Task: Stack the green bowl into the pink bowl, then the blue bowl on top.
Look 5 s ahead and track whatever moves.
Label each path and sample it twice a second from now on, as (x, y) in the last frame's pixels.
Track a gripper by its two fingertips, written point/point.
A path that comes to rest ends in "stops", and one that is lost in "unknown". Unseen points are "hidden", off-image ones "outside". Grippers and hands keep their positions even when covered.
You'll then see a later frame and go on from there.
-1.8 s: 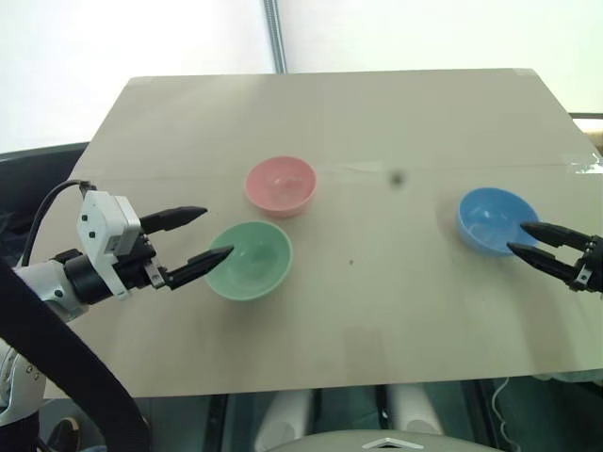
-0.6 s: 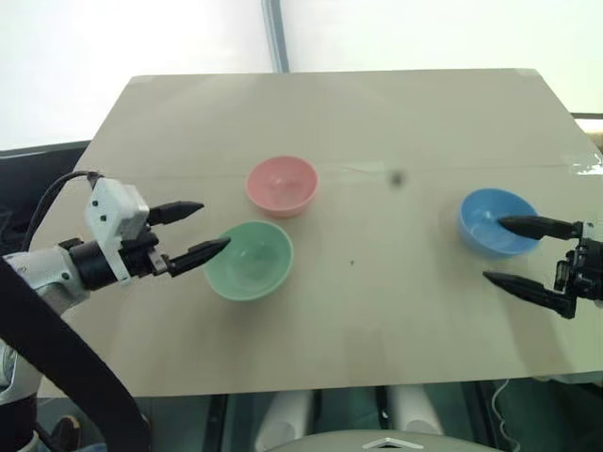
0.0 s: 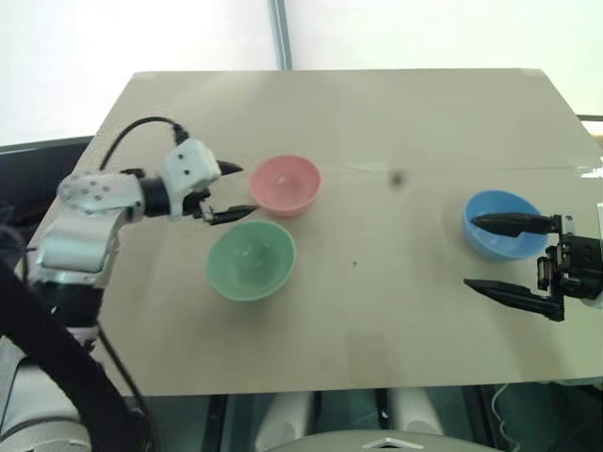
pink bowl: (283, 186) (283, 186) (285, 185) (282, 183) (343, 174) (373, 189) (346, 234) (337, 239) (342, 244) stops
left gripper: (244, 169)/(259, 207) (252, 166)/(254, 203) (282, 185)/(275, 221) (283, 201)/(284, 217) (332, 202)/(334, 215) (354, 221)/(353, 234) (335, 258)/(323, 270) (351, 238)/(318, 277) (260, 235)/(239, 282) (226, 264)/(204, 317) (231, 307)/(199, 362)
right gripper: (470, 220)/(463, 281) (475, 220)/(464, 278) (478, 219)/(465, 276) (480, 216)/(466, 273) (482, 212)/(466, 268) (482, 210)/(464, 266) (482, 209)/(464, 265) (482, 208)/(464, 264) (484, 208)/(466, 264) (482, 212)/(469, 271) (477, 221)/(472, 285)

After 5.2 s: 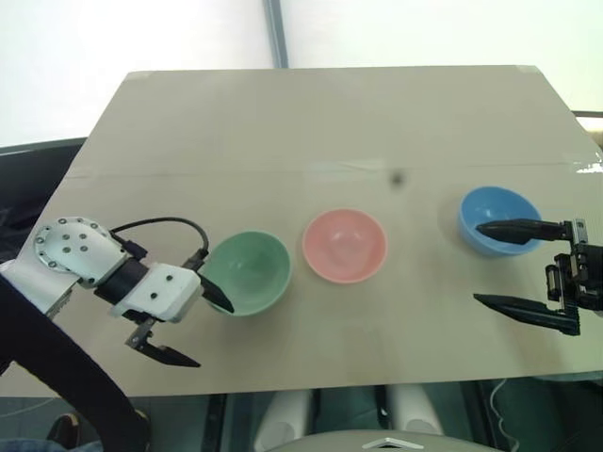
green bowl: (246, 273) (243, 276) (261, 260) (307, 224) (341, 219) (343, 232) (344, 242) stops
blue bowl: (499, 221) (499, 221) (499, 221) (499, 221) (499, 221) (499, 221) (499, 221) (503, 223) (523, 217) (474, 208) (379, 210)
left gripper: (235, 312)/(202, 365) (229, 312)/(217, 333) (245, 292)/(243, 301) (289, 258)/(287, 266) (312, 234)/(309, 248) (287, 206)/(285, 233) (236, 196)/(237, 232) (212, 197)/(216, 234) (198, 191)/(204, 230) (204, 193)/(208, 230) (211, 194)/(215, 231)
right gripper: (475, 228)/(473, 296) (477, 226)/(473, 293) (477, 223)/(472, 289) (475, 219)/(469, 284) (474, 220)/(466, 283) (475, 219)/(466, 280) (474, 214)/(464, 271) (496, 234)/(481, 271) (514, 247)/(503, 253) (472, 244)/(464, 249) (399, 242)/(389, 258)

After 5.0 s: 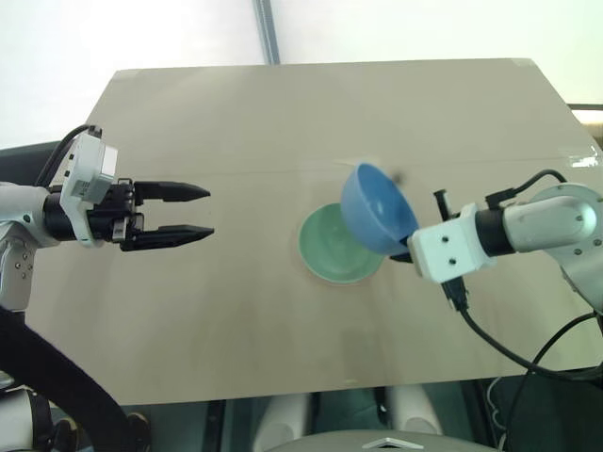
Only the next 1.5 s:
blue bowl: (379, 210) (363, 221) (348, 232) (342, 236)
left gripper: (211, 194)/(215, 231) (208, 195)/(214, 230) (206, 196)/(213, 229) (199, 191)/(210, 223)
right gripper: (399, 242)/(389, 258) (446, 208)/(432, 226) (494, 175)/(475, 194) (518, 178)/(497, 196)

